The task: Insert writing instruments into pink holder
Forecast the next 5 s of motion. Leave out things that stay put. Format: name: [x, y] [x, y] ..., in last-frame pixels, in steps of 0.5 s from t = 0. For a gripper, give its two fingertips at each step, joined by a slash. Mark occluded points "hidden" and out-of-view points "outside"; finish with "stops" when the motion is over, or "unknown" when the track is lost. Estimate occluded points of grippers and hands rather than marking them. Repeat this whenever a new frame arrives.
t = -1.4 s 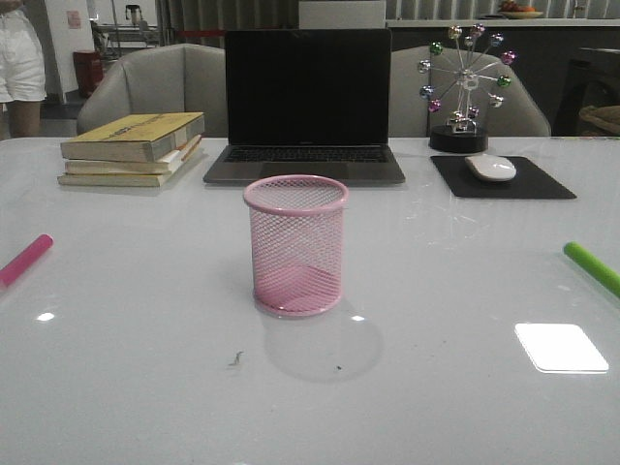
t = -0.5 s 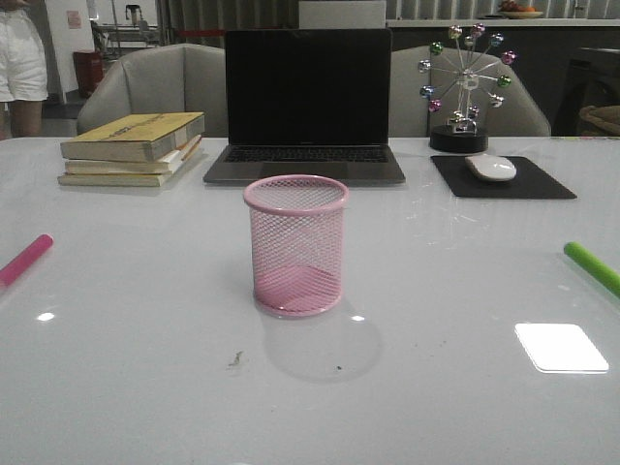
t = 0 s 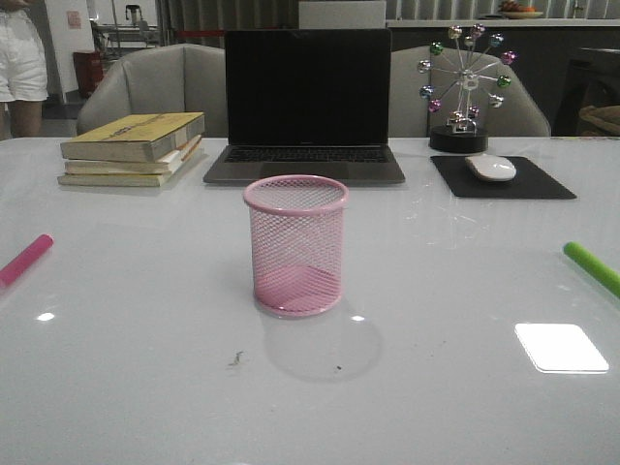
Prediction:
green highlighter pen: [602, 275] [602, 275] [602, 275] [602, 275] [602, 275] [602, 275] [602, 275] [602, 275] [601, 279] [601, 257] [523, 166]
robot's right gripper: outside outside outside outside outside [585, 246]/outside [553, 264]/[617, 263] [551, 268]/[614, 267] [560, 272]/[604, 271] [569, 263]/[598, 262] [520, 144]/[551, 141]

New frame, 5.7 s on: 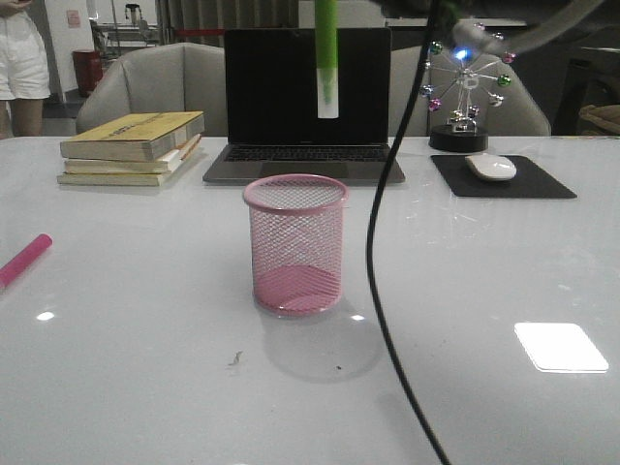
green highlighter pen: [326, 37] [309, 177] [292, 222] [289, 226] stops
pink highlighter pen: [17, 266] [17, 266] [17, 266] [17, 266] [17, 266] [17, 266] [17, 266] [17, 266] [17, 266] [15, 252] [13, 228]
robot's left gripper: outside outside outside outside outside outside outside outside/[52, 222] [21, 249]/[71, 248] [32, 253]/[62, 253] [48, 209]/[67, 208]
robot's right gripper: outside [282, 144]/[309, 138] [289, 108]/[337, 98] [588, 136]/outside outside outside stops

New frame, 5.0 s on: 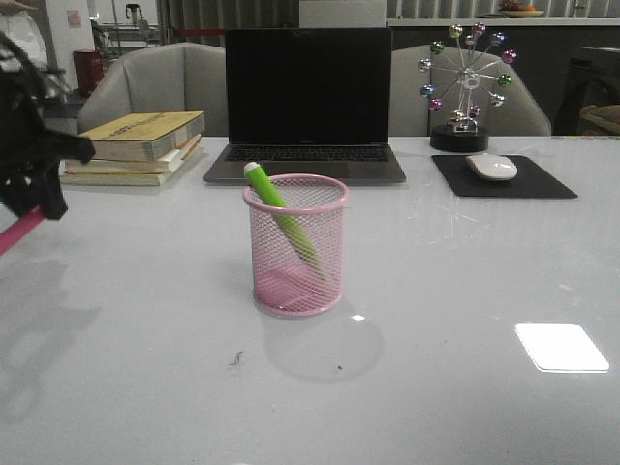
pink highlighter pen: [12, 235] [50, 95] [234, 30] [259, 101] [285, 172] [305, 228] stops
robot's left gripper: [45, 218]/[64, 217] [76, 43]/[97, 43] outside [326, 92]/[348, 93] [320, 117]/[357, 119] [278, 17]/[322, 17] outside outside outside outside outside

